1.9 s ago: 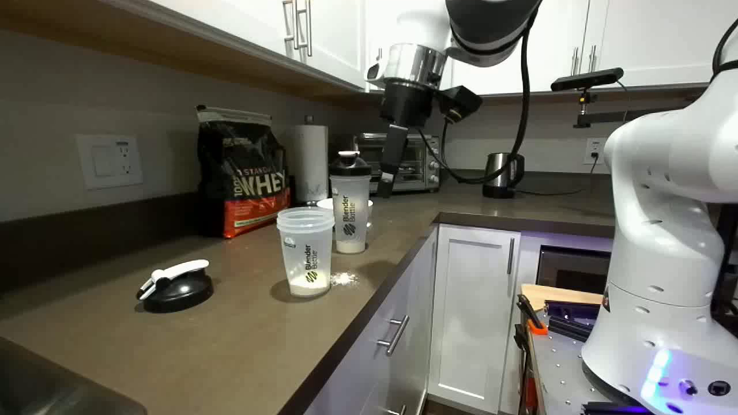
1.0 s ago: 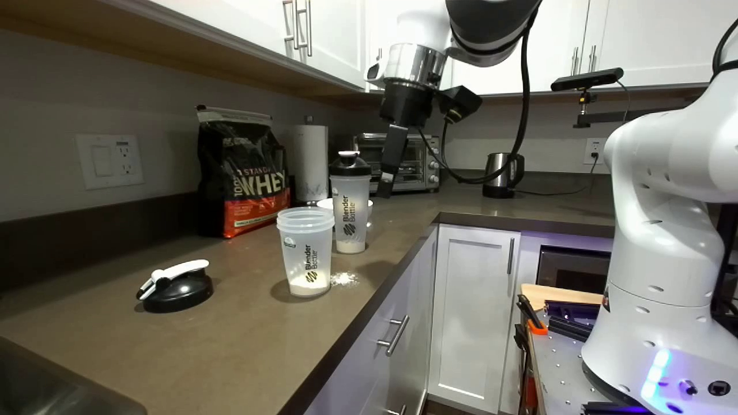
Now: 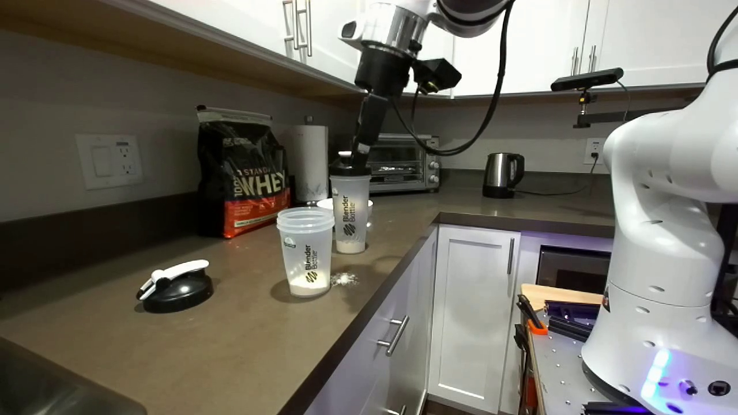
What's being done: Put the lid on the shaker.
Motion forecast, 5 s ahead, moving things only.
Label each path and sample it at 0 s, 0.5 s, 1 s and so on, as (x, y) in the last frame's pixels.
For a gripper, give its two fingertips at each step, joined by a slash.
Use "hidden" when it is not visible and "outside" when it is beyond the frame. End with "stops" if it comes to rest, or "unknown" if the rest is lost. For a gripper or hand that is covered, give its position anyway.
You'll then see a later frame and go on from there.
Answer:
gripper: (356, 160)/(357, 168) (306, 168)/(311, 182) (261, 180)/(269, 195) (236, 192)/(246, 208) (236, 191)/(246, 208) (228, 196)/(239, 213) (202, 216)/(212, 237) (183, 233)/(197, 259) (175, 241)/(191, 267) (180, 243)/(194, 268) (187, 253)/(201, 274)

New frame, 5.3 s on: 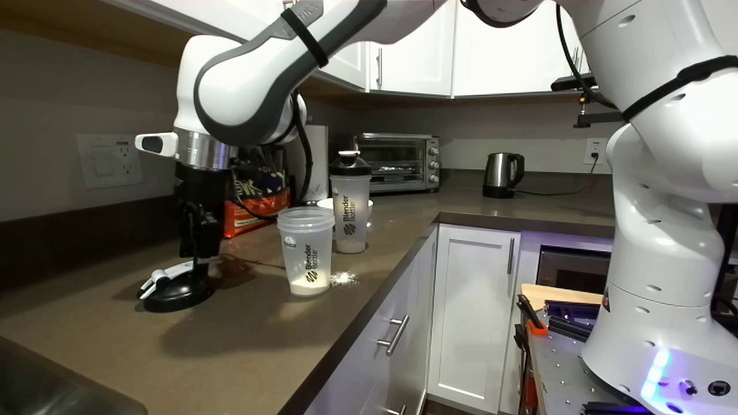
black shaker lid with white flip cap: (176, 288) (177, 284) (178, 280) (181, 270) (189, 250) (196, 230) (214, 209) (240, 188) (266, 182) (291, 188) (306, 193)
gripper: (188, 257)/(199, 275) (190, 263)/(196, 272) (195, 260)/(201, 268) (190, 244)/(196, 252) (192, 227)/(198, 235) (206, 212)/(214, 220) (226, 191)/(234, 199) (252, 168)/(260, 175) (278, 161)/(287, 168) (302, 171)/(310, 177) (317, 177)/(325, 183)

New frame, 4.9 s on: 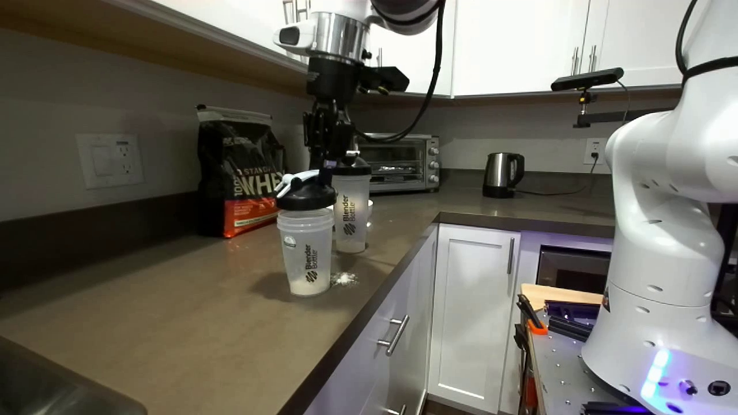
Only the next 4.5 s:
black shaker lid with white flip cap: (306, 193) (309, 196) (311, 200) (312, 202) (311, 202) (307, 204) (304, 206) stops
gripper: (315, 176)/(324, 182) (319, 180)/(328, 185) (321, 183)/(330, 189) (325, 187)/(334, 193) (324, 185)/(332, 191) (319, 186)/(327, 192) (317, 192)/(325, 198) (315, 192)/(325, 200) (308, 174)/(326, 187) (311, 156)/(331, 166)

